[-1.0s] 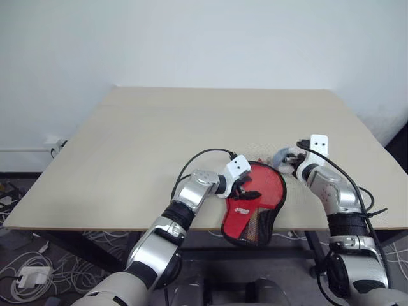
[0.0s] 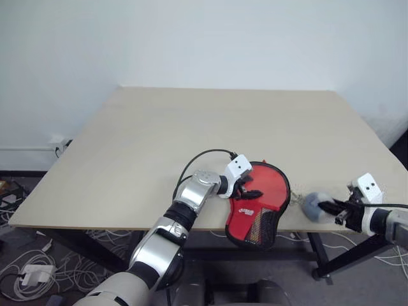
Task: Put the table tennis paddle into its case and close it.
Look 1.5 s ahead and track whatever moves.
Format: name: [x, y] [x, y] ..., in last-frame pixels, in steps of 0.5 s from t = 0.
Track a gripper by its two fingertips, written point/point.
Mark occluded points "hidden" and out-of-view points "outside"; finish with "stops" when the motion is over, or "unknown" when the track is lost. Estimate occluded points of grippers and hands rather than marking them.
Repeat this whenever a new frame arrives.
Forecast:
fluffy blue-grey pom-pom zipper pull: [317, 207] [301, 236] [284, 261] [260, 275]
right gripper: [318, 205]/[321, 203] [303, 235]/[305, 228] [292, 263]/[293, 247] [286, 279]/[286, 260]

